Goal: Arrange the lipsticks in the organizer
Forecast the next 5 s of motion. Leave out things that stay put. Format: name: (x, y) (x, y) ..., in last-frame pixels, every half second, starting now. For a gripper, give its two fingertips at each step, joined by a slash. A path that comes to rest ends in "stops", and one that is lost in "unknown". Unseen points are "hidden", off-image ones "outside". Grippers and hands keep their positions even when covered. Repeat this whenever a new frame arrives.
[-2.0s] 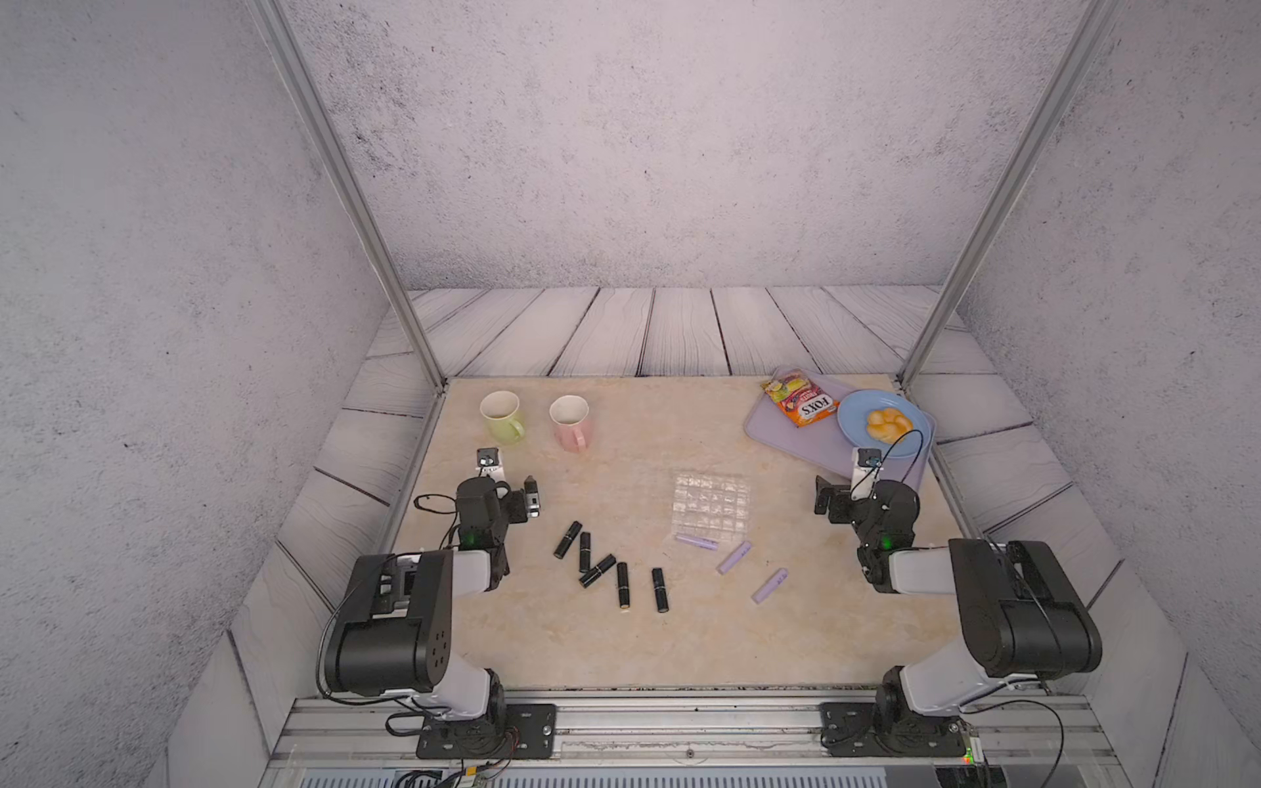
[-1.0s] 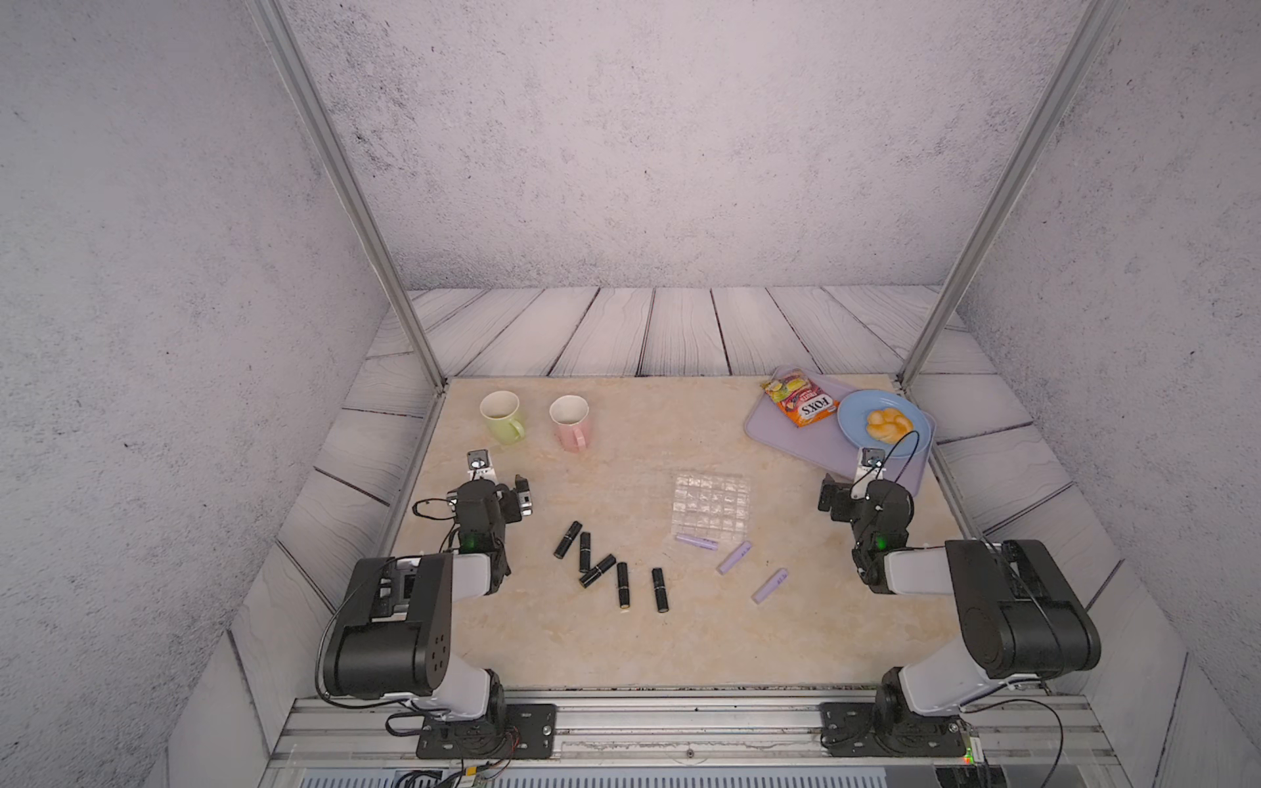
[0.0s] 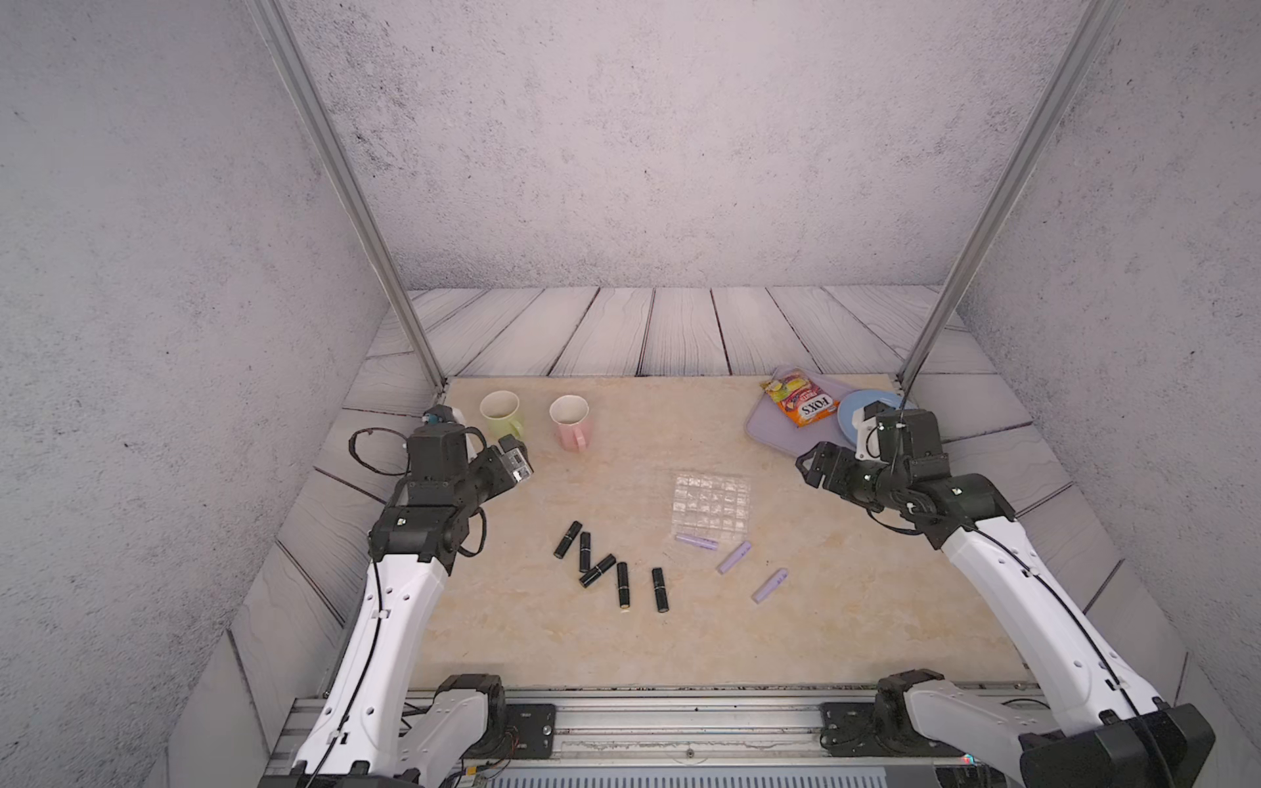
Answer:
lavender lipstick tube: (768, 585) (768, 585) (768, 585) (768, 585) (768, 585) (768, 585) (768, 585) (763, 579) (736, 546) (713, 509) (699, 493)
left gripper: (518, 443)/(530, 471) (560, 498)/(565, 522) (611, 510)/(613, 534) (662, 522)/(660, 546) (664, 522)/(662, 544) (662, 520)/(660, 542) (662, 519)/(660, 541) (665, 517)/(662, 538) (681, 521)/(681, 530) (698, 513)/(698, 522) (701, 504)/(701, 511)
right gripper: (798, 471)/(804, 453) (770, 550)/(774, 526) (780, 567)/(771, 544) (790, 585)/(768, 561) (786, 585)/(761, 563) (784, 587)/(759, 565) (781, 586)/(760, 568) (771, 574)/(762, 565) (745, 541)/(740, 532) (718, 506)/(714, 495) (706, 492)/(701, 479)

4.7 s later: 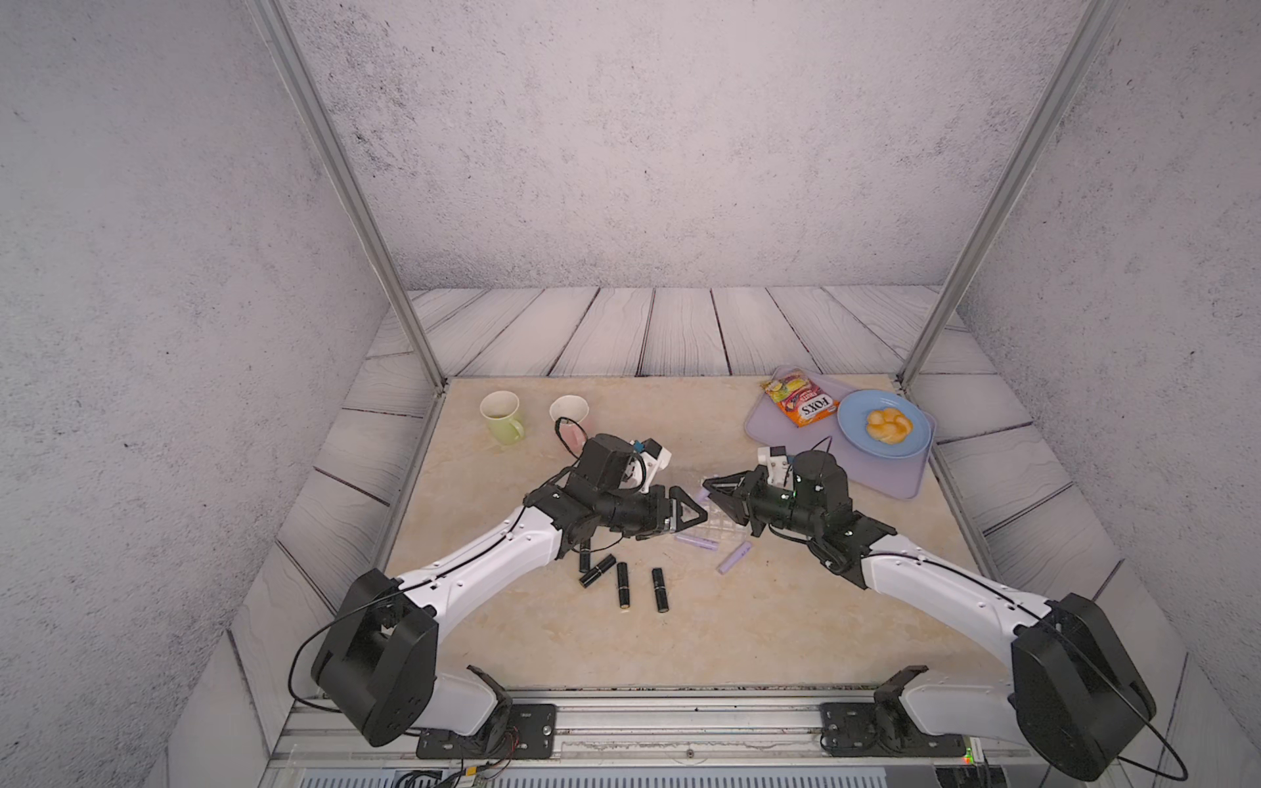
lavender lipstick tube: (703, 494) (696, 492) (670, 488) (655, 508) (669, 513) (690, 497) (711, 481) (712, 471) (701, 465) (698, 469) (694, 488)
left gripper: (705, 510)/(705, 518) (698, 500)/(698, 507) (667, 494)/(667, 500) (648, 513)/(647, 520) (646, 517)/(644, 526) (641, 503)/(639, 513) (636, 488)/(634, 500) (663, 489)/(662, 499) (701, 496)/(701, 504) (700, 495)/(700, 503) (694, 507)/(692, 515)
right gripper: (707, 492)/(703, 481) (706, 491)/(699, 478) (704, 507)/(695, 493) (700, 526)/(696, 513) (701, 522)/(700, 509) (707, 505)/(704, 494) (713, 488)/(708, 479) (707, 476)/(702, 469) stops

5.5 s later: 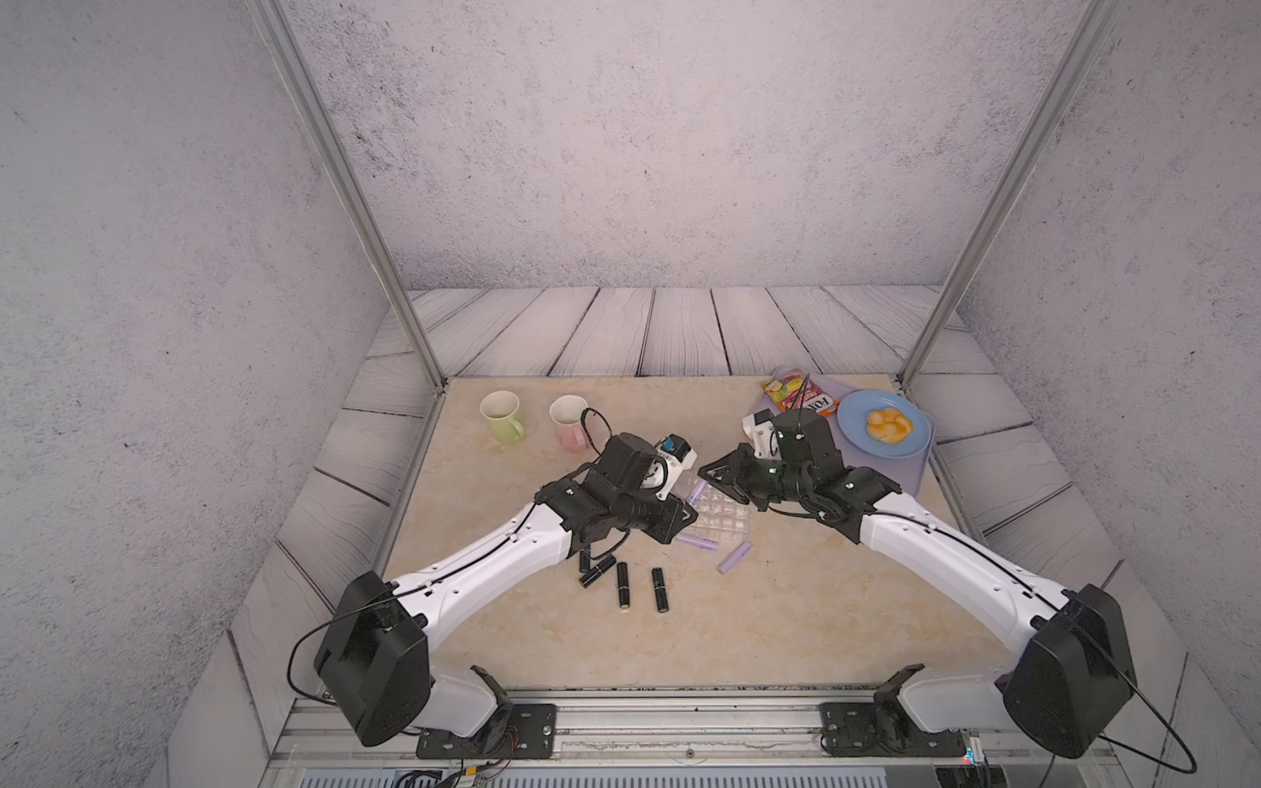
left gripper: (696, 510)/(694, 518) (656, 496)/(656, 506) (617, 481)/(619, 494) (594, 473)/(598, 487) (595, 473)/(599, 487) (595, 473)/(599, 487) (595, 474)/(599, 487) (595, 475)/(599, 487) (597, 475)/(600, 487) (619, 489)/(620, 501) (662, 524)/(660, 539)
right gripper: (701, 477)/(697, 469) (693, 483)/(693, 476) (685, 489)/(688, 483) (677, 490)/(683, 484) (670, 483)/(678, 477) (672, 481)/(680, 475) (670, 484)/(678, 478) (668, 485)/(681, 477) (677, 472)/(687, 461) (709, 498)/(708, 481) (749, 558)/(733, 539)

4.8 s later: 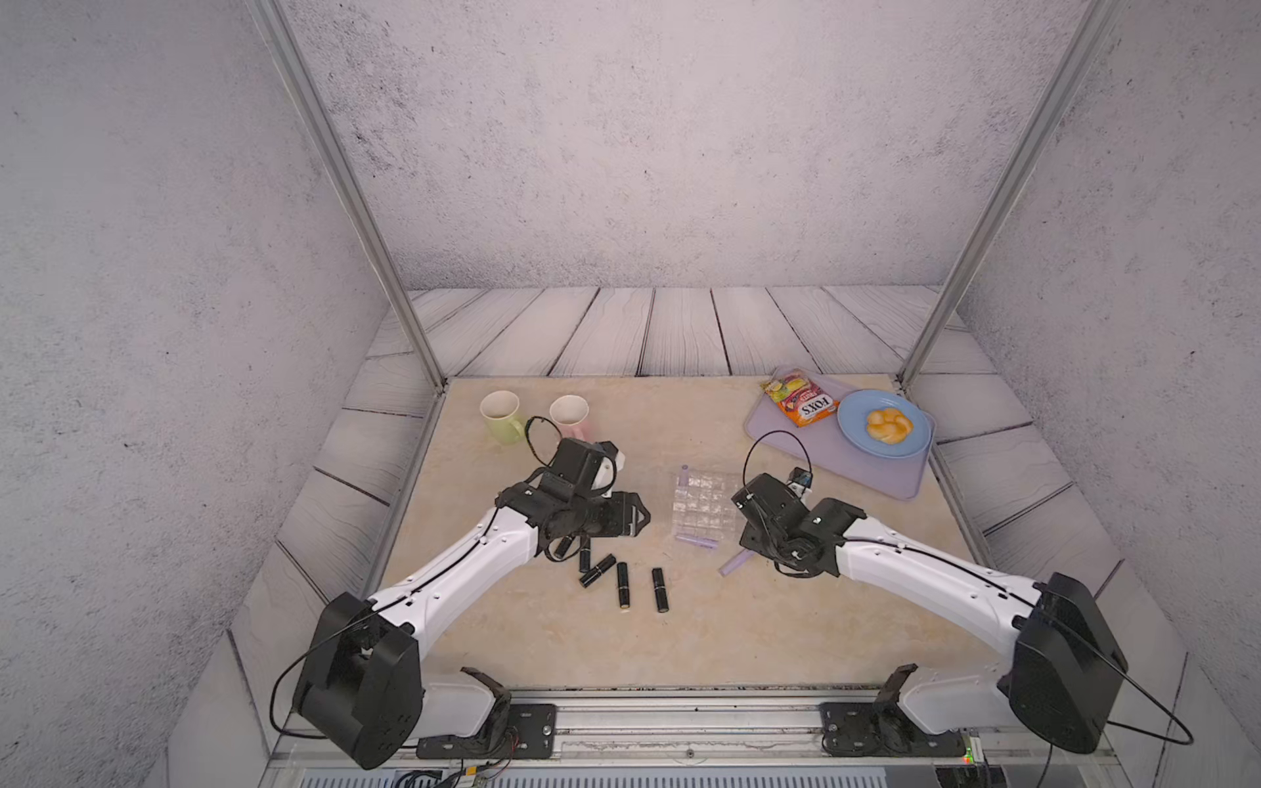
lavender lipstick tube: (737, 561) (737, 561) (738, 563) (737, 561) (716, 530) (696, 520) (677, 514) (658, 508) (665, 531) (670, 550) hidden
left gripper: (648, 510)/(648, 522) (682, 546)/(678, 563) (670, 534)/(666, 552) (667, 530)/(665, 545) (694, 541)/(692, 550) (687, 539)/(685, 547) (672, 534)/(670, 540) (656, 528)/(654, 534) (658, 544)/(653, 554) (659, 547)/(650, 559) (654, 492)/(640, 508)
right gripper: (747, 550)/(733, 530) (753, 569)/(733, 552) (748, 567)/(727, 549) (742, 556)/(733, 548) (718, 516)/(712, 508) (709, 518)/(704, 508) (703, 530)/(701, 517) (697, 542)/(697, 526) (684, 546)/(683, 531) (676, 546)/(674, 534) (686, 530)/(686, 522)

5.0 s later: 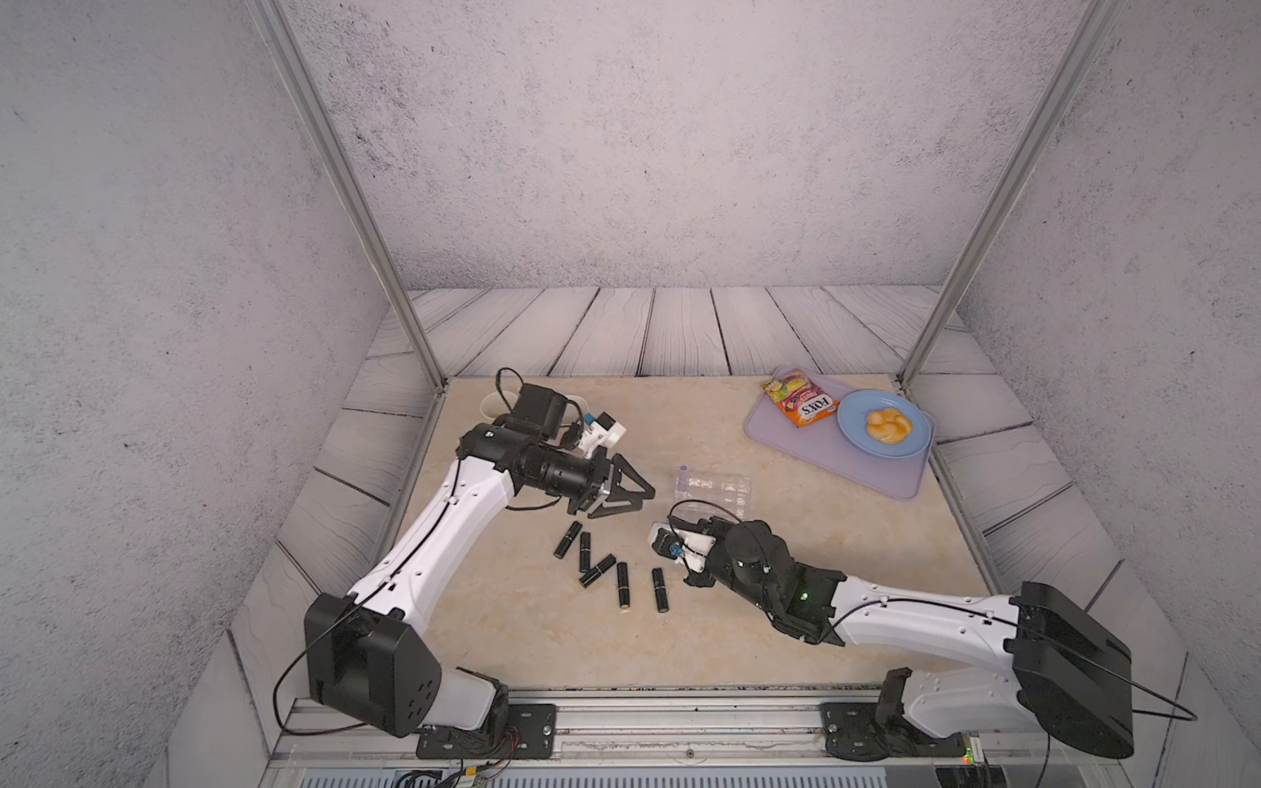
lavender lipstick tube: hidden (727, 442) (710, 453) (705, 463) (705, 466) (703, 471) stops
left gripper: (654, 492)/(640, 508) (616, 479)/(602, 493) (610, 499)/(597, 513) (608, 500)/(595, 514) (607, 498)/(593, 514) (607, 498)/(593, 514) (607, 498)/(593, 514) (605, 498)/(591, 514) (621, 503)/(602, 517) stops
right gripper: (686, 530)/(686, 522) (719, 451)/(729, 448) (702, 461)/(712, 459) (695, 471)/(707, 469) (693, 472)/(707, 470) (692, 477)/(706, 475) (692, 475)/(708, 473) (695, 468)/(714, 463) (713, 513)/(729, 502) (709, 533)/(718, 519) (698, 545)/(699, 526)

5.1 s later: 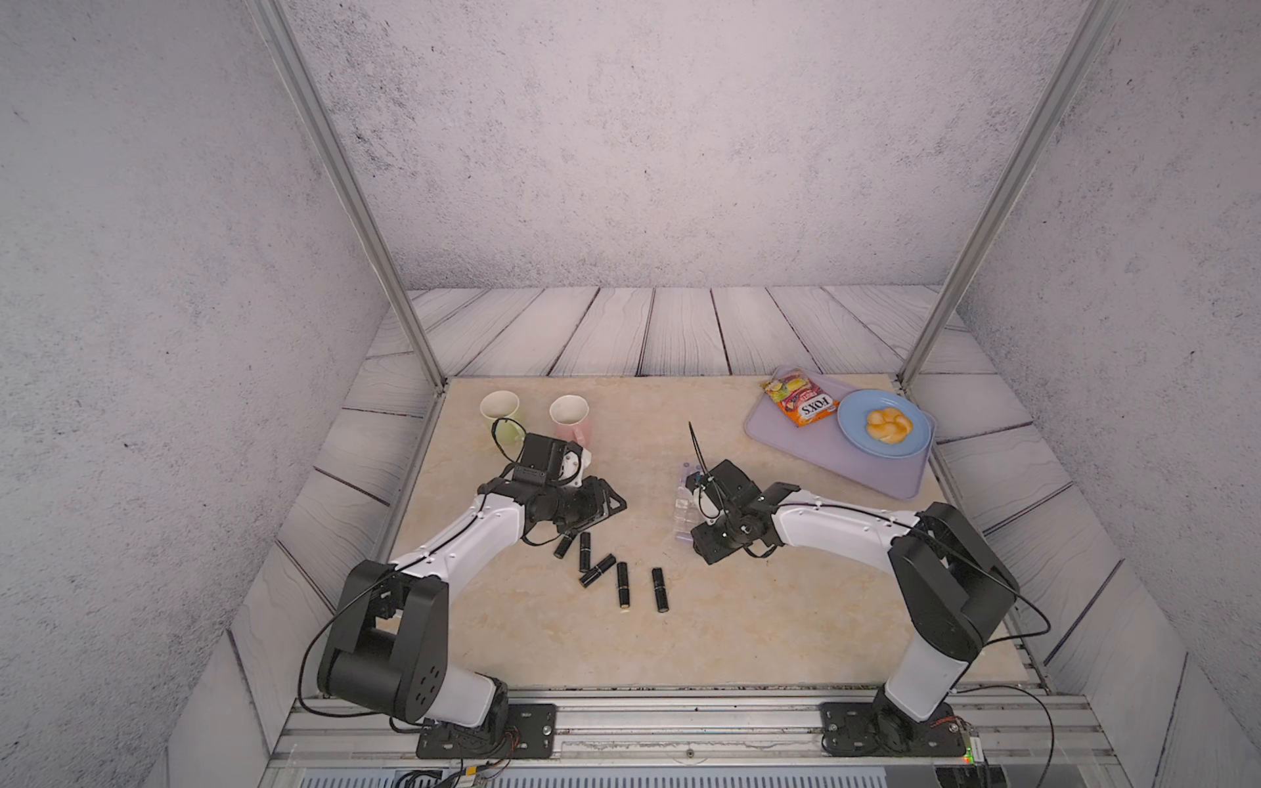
lavender lipstick tube: (696, 540) (696, 540) hidden (688, 518) (688, 514) (680, 494) (672, 494) (675, 506) stops
left gripper: (627, 504)/(607, 518) (627, 506)/(607, 520) (627, 508)/(607, 522) (617, 508)/(601, 522) (670, 524)/(666, 532) (694, 518)/(690, 526) (680, 523)/(677, 529) (680, 533)/(676, 540) (683, 537)/(679, 543) (678, 530)/(674, 537) (676, 526)/(672, 534)
right gripper: (696, 548)/(696, 528) (686, 561)/(684, 538) (678, 550)/(676, 538) (684, 528)/(688, 520) (684, 506)/(682, 498) (676, 500)/(674, 492) (689, 484)/(684, 474) (679, 494)/(675, 486) stops

